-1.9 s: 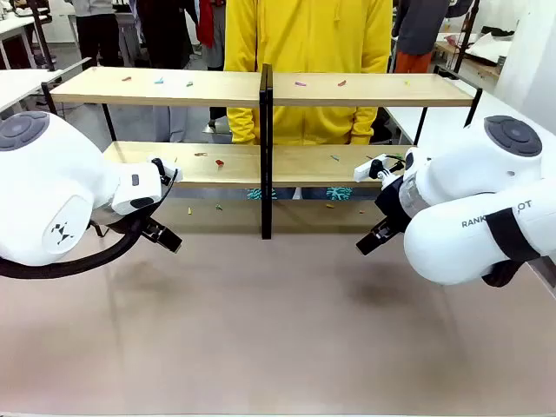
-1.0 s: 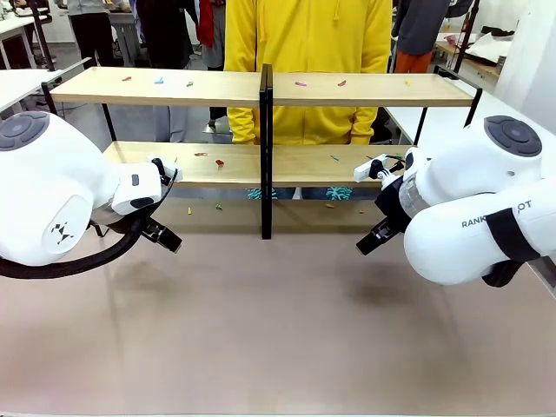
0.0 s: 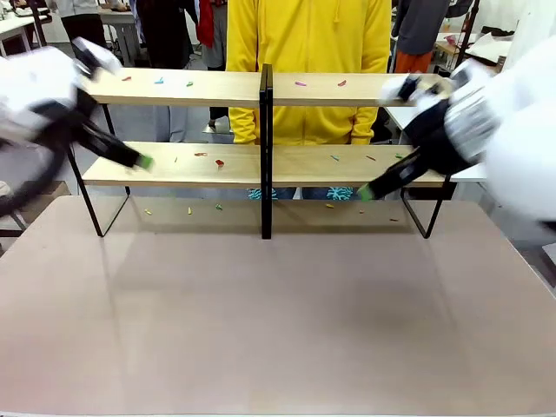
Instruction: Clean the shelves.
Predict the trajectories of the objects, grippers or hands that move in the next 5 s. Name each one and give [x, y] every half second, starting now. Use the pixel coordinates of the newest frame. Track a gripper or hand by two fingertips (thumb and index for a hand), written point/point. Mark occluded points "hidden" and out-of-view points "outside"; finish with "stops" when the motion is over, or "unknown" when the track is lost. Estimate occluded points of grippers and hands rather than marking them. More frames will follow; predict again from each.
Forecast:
turquoise microfiber duster: [340, 187] [339, 186] [333, 167] [317, 122] [295, 19] [317, 0] [336, 0] [353, 0] [374, 6] [376, 23] [374, 26]
hand on the right: [349, 162]/[354, 172] [349, 161]/[354, 171] [344, 145]/[347, 159] [329, 112]/[331, 124] [305, 20]/[308, 36] [324, 0]/[330, 4] [339, 0]/[344, 7] [349, 3]/[351, 13] [352, 16]/[352, 27] [358, 27]/[361, 37] [358, 29]/[361, 39]
robot's left gripper: [154, 169]/[125, 149] [10, 88]/outside outside [65, 100]/[13, 104] [91, 92]/[35, 87] [126, 80]/[72, 66] [120, 73]/[67, 59] [117, 74]/[64, 61] [118, 75]/[65, 62] [120, 78]/[68, 66] [120, 78]/[68, 66]
robot's right gripper: [390, 178]/[359, 196] [487, 118]/[452, 124] [493, 116]/[448, 112] [454, 124]/[403, 122] [471, 121]/[419, 117] [478, 121]/[427, 115] [481, 119]/[429, 113] [480, 102]/[423, 95] [441, 109]/[382, 112] [443, 105]/[384, 109] [443, 105]/[384, 109]

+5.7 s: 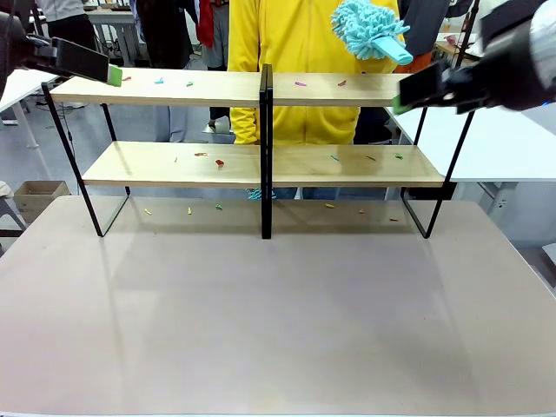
turquoise microfiber duster: [371, 30] [374, 28] [377, 26] [379, 25] [381, 25] [383, 26] [393, 25] [448, 13] [543, 2] [540, 6] [539, 9]
turquoise microfiber duster: [261, 189] [261, 189] [261, 189] [261, 189] [262, 189] [264, 189] [267, 189] [272, 190] [265, 194] [242, 194] [229, 193]
hand on the left: [260, 162]/[255, 170] [260, 162]/[255, 170] [260, 162]/[255, 170] [260, 162]/[255, 170] [260, 162]/[255, 170] [261, 162]/[256, 171] [264, 164]/[259, 172] [269, 173]/[264, 181] [258, 192]/[254, 198] [252, 193]/[246, 199] [250, 190]/[244, 197]
hand on the right: [358, 33]/[361, 43] [360, 30]/[363, 41] [361, 30]/[365, 40] [363, 29]/[366, 39] [364, 29]/[367, 39] [367, 31]/[371, 41] [370, 58]/[374, 67] [361, 158]/[365, 168] [356, 191]/[360, 199] [345, 192]/[349, 200] [332, 189]/[337, 197]
robot's right gripper: [452, 106]/[395, 104] [527, 62]/[497, 13] [463, 79]/[449, 23] [410, 69]/[405, 17] [397, 59]/[394, 32] [395, 53]/[393, 36] [396, 47]/[395, 40] [505, 36]/[503, 28] outside outside outside

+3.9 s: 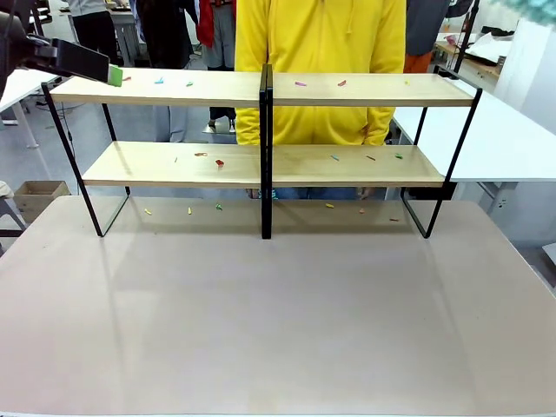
turquoise microfiber duster: [543, 2] [541, 5] [539, 9] [539, 9] [486, 10] [410, 13] [409, 22] [384, 33] [390, 36] [379, 49] [365, 65]
turquoise microfiber duster: [270, 194] [247, 194] [223, 194] [252, 192] [302, 167] [292, 158] [288, 125] [297, 125] [321, 128] [352, 133] [384, 138]
hand on the left: [260, 192]/[255, 198] [253, 192]/[248, 199] [247, 193]/[240, 200] [265, 178]/[259, 186] [279, 142]/[275, 152] [282, 121]/[275, 131] [273, 80]/[267, 89] [300, 78]/[292, 89] [322, 83]/[314, 93] [345, 94]/[339, 105] [368, 107]/[363, 118]
hand on the right: [359, 191]/[362, 199] [347, 192]/[351, 200] [335, 193]/[341, 201] [319, 173]/[323, 182] [297, 147]/[301, 157] [305, 147]/[308, 158] [357, 187]/[360, 195] [354, 185]/[358, 192] [361, 184]/[364, 191] outside outside
robot's right gripper: outside outside outside outside outside [452, 24]/[444, 20] [417, 43]/[409, 40] [426, 41]/[419, 37] [449, 49]/[442, 43] [366, 78]/[360, 75] [370, 96]/[364, 93]

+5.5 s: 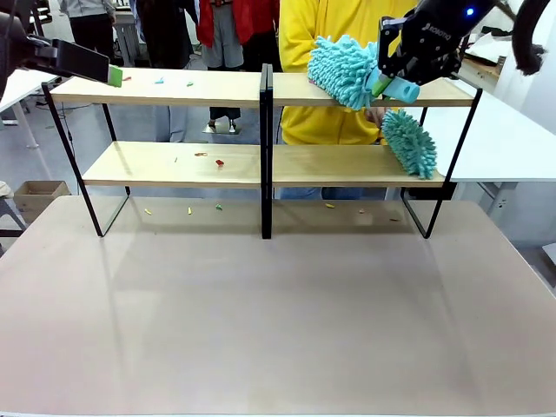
turquoise microfiber duster: [359, 74] [417, 71] [466, 44] [441, 13] [426, 16] hidden hidden [381, 42] [373, 60] [388, 76] [433, 59]
turquoise microfiber duster: [406, 141] [395, 135] [323, 155] [267, 196] hidden hidden hidden [270, 139] [285, 155] [315, 175] [346, 180]
purple scrap: [313, 82] [328, 83] [328, 83] [328, 83] [328, 83] [328, 83] [328, 83] [328, 83] hidden hidden hidden
hand on the left: [384, 115]/[381, 126] [364, 120]/[359, 129] [303, 146]/[298, 154] [262, 185]/[258, 193] [256, 193]/[252, 199] [254, 181]/[250, 188] [259, 153]/[254, 160] [264, 125]/[258, 133] [284, 123]/[277, 131] [316, 136]/[309, 145] [343, 141]/[336, 149]
hand on the right: outside outside [364, 186]/[367, 193] [356, 190]/[359, 197] [351, 192]/[355, 199] [351, 190]/[355, 198] [352, 186]/[356, 194] [354, 182]/[357, 190] outside outside outside
robot's right gripper: [380, 96]/[374, 93] [441, 97]/[434, 94] [513, 56]/[505, 55] [453, 25]/[448, 20] outside outside outside [495, 56]/[491, 51] [399, 87]/[393, 85] [415, 99]/[409, 97] [508, 86]/[501, 84]

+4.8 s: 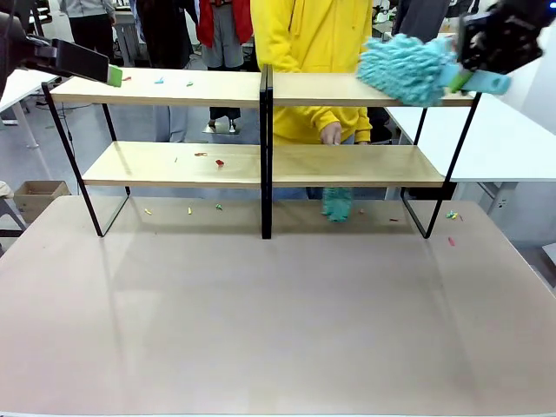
turquoise microfiber duster: [424, 71] [446, 42] [469, 12] hidden hidden hidden hidden hidden [365, 269] [358, 266] [259, 249]
turquoise microfiber duster: [337, 180] [361, 181] [384, 181] [376, 180] [347, 178] [351, 177] [376, 178] [396, 167] [363, 167] [317, 162] [263, 187]
small orange scrap: [361, 211] hidden hidden hidden [415, 213] hidden hidden [420, 214] stops
hand on the left: [338, 142]/[331, 150] [352, 141]/[345, 148] [365, 139]/[359, 146] [356, 138]/[348, 145] [330, 138]/[322, 144] [332, 137]/[325, 144] [353, 137]/[346, 144] [362, 134]/[358, 142] [332, 133]/[328, 142] [289, 139]/[283, 145] [251, 167]/[245, 175]
robot's right gripper: [457, 92]/[450, 90] [547, 49]/[539, 46] [490, 6]/outside outside outside outside outside outside [465, 279]/[463, 278] [445, 279]/[443, 278] [307, 268]/[302, 268]

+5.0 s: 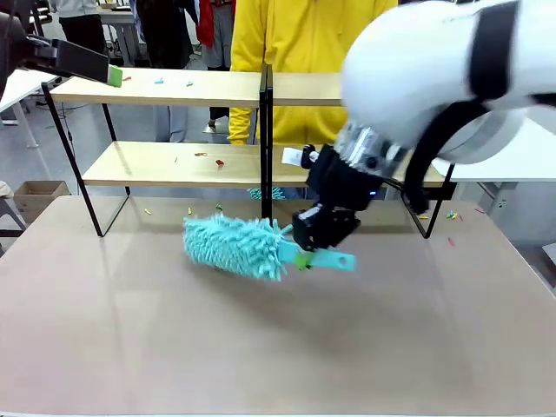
turquoise microfiber duster: [259, 249] [250, 236] [242, 226] [247, 219] [249, 219] [234, 221] [212, 220] [188, 218] [174, 217] [163, 243] [162, 254]
turquoise microfiber duster: [263, 187] [248, 191] [244, 186] [252, 143] [235, 62] [220, 29] [216, 44] [174, 47] [121, 46] [95, 46] [92, 32]
blue scrap: [159, 81] [159, 81] [159, 81] [159, 81] [159, 81] [159, 81] [159, 81] [144, 81] [113, 84] hidden hidden
green scrap: [189, 84] [189, 84] [189, 84] [189, 84] [189, 84] [189, 84] [189, 84] [156, 83] hidden hidden hidden
yellow scrap: [148, 211] [148, 211] [148, 211] [148, 211] [148, 211] [148, 211] [148, 211] [148, 211] [136, 215] [100, 261] [71, 301]
yellow scrap: [189, 211] [189, 211] [189, 211] [189, 211] [189, 211] [189, 211] [177, 212] [154, 213] [136, 219] [101, 263] [76, 288]
green scrap: [219, 207] hidden hidden [219, 207] [217, 207] [204, 208] [183, 210] hidden hidden hidden [88, 313]
hand on the left: [251, 167]/[245, 175] [237, 188]/[232, 194] [236, 175]/[229, 184] [237, 134]/[232, 143] [235, 81]/[226, 85] [233, 33]/[220, 34] [224, 19]/[208, 23] [186, 15]/[167, 18] [111, 11]/[92, 18] [67, 9]/[52, 18] [55, 9]/[43, 17]
robot's right gripper: [307, 268]/[302, 268] [289, 255]/[284, 255] [273, 248]/[268, 248] [268, 233]/[263, 233] [271, 242]/[266, 243] [257, 244]/[252, 245] [233, 244]/[227, 245] [212, 240]/[207, 240] [202, 239]/[197, 240] [213, 243]/[209, 244] [231, 245]/[229, 245]

